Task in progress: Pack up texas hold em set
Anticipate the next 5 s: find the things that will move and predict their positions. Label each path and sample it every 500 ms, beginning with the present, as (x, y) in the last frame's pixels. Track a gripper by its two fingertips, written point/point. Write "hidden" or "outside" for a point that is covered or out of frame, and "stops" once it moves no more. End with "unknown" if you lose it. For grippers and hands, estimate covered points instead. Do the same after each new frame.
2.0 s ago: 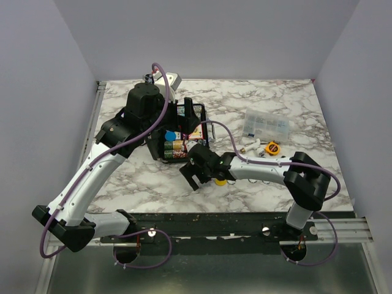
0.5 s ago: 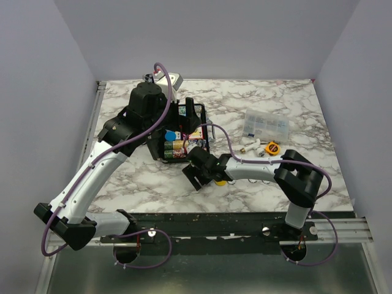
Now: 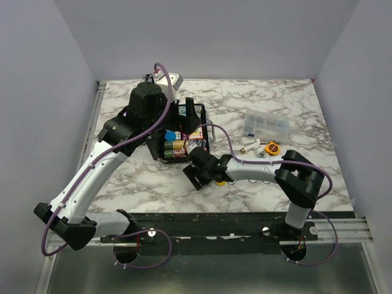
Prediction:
robot's left gripper: (179, 115)/(201, 121) (180, 115)/(201, 121) (180, 115)/(201, 121) (167, 111)/(191, 114) (155, 107)/(180, 109) (160, 108)/(184, 111) (162, 109)/(186, 112) (163, 109)/(187, 112) (166, 109)/(189, 113) (169, 110)/(192, 114) (202, 131)/(222, 140)
robot's right gripper: (194, 185)/(206, 175) (195, 185)/(206, 176) (196, 184)/(206, 176) (197, 173)/(208, 167) (196, 127)/(208, 128) (185, 123)/(197, 125) (188, 125)/(200, 127) (189, 127)/(201, 128) (188, 126)/(206, 127) (210, 155)/(230, 154) (254, 145)/(273, 156)

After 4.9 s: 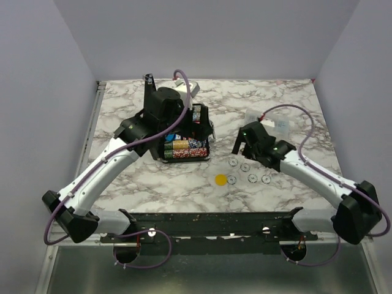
yellow round button: (221, 179) (221, 179) (221, 179) (221, 179) (221, 179) (221, 179) (219, 176) (211, 157) (184, 130) (174, 131) (172, 134)
robot's left gripper: (192, 123)/(212, 130) (220, 160)/(238, 172) (212, 176)/(228, 187) (215, 173)/(230, 185) (215, 174)/(228, 186) (217, 175)/(226, 184) (217, 175)/(224, 182) (211, 153)/(218, 159) (177, 121)/(185, 124) (169, 129)/(177, 132) (168, 131)/(175, 135)
robot's right gripper: (236, 148)/(257, 154) (272, 152)/(287, 165) (273, 150)/(288, 163) (273, 149)/(288, 161) (272, 149)/(287, 161) (272, 148)/(287, 160) stops

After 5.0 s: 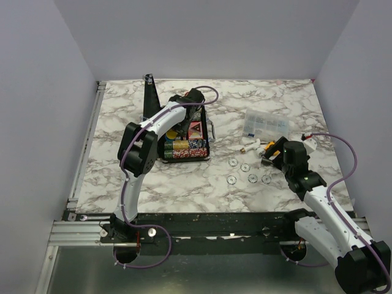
white poker chip: (266, 179) (266, 179) (266, 179) (266, 179) (266, 179) (266, 179) (266, 179) (266, 178) (265, 175) (259, 167) (236, 172)
robot's left gripper: (168, 131)/(175, 135) (165, 131)/(175, 136) (164, 128)/(178, 134) (183, 119)/(203, 127) (195, 130)/(214, 140) (203, 135)/(221, 146) (203, 135)/(221, 146) (203, 135)/(221, 146) (204, 136)/(222, 147) (204, 136)/(222, 147) (201, 134)/(220, 145)
robot's right gripper: (269, 149)/(284, 160) (268, 149)/(284, 160) (267, 150)/(282, 161) (257, 156)/(273, 165) (253, 156)/(271, 165) (259, 172)/(276, 183) (260, 176)/(273, 183) (262, 176)/(271, 182) (262, 176)/(270, 181) (256, 165)/(263, 169) (230, 173)/(237, 176)

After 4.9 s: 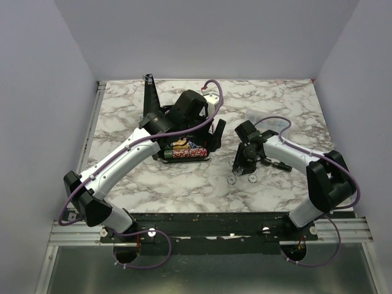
white poker chip: (238, 171) (231, 176) (231, 178) stops
white poker chip: (252, 178) (252, 178) (252, 178) (252, 178) (252, 178) (252, 178) (252, 178) (252, 178) (252, 177) (245, 177) (231, 178)
robot's right gripper: (234, 171)/(241, 174) (227, 176)/(234, 178) (228, 178)/(235, 181) (227, 179)/(236, 182) (227, 174)/(241, 179) (244, 171)/(259, 178) (246, 175)/(259, 181) (246, 176)/(258, 181) (249, 177)/(257, 180) (243, 173)/(250, 175) (227, 177)/(235, 179)

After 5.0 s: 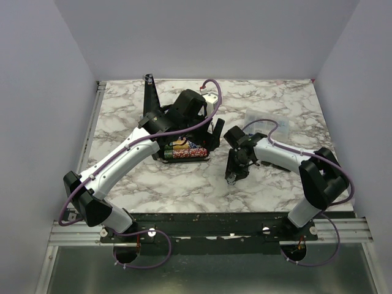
white poker chip: hidden hidden hidden (245, 167) (245, 167) (245, 167) (245, 167) (241, 169) (236, 173) (232, 176) (231, 177)
robot's right gripper: (227, 177)/(235, 179) (227, 178)/(235, 180) (226, 177)/(237, 180) (235, 167)/(249, 172) (240, 164)/(253, 168) (240, 165)/(251, 168) (241, 165)/(251, 167) (242, 166)/(250, 167) (237, 166)/(244, 168) (227, 175)/(235, 176) (225, 176)/(236, 178)

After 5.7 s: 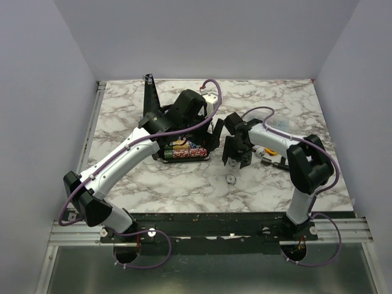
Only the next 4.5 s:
white poker chip: (233, 162) (233, 162) (232, 161) (234, 161) (233, 169) (231, 174) (231, 176) stops
robot's right gripper: (225, 164)/(240, 167) (226, 161)/(239, 163) (229, 160)/(236, 161) (231, 161)/(239, 162) (233, 169)/(240, 170) (228, 173)/(235, 174) (225, 175)/(236, 177) (219, 174)/(238, 181) (223, 173)/(239, 185) (226, 173)/(239, 185)

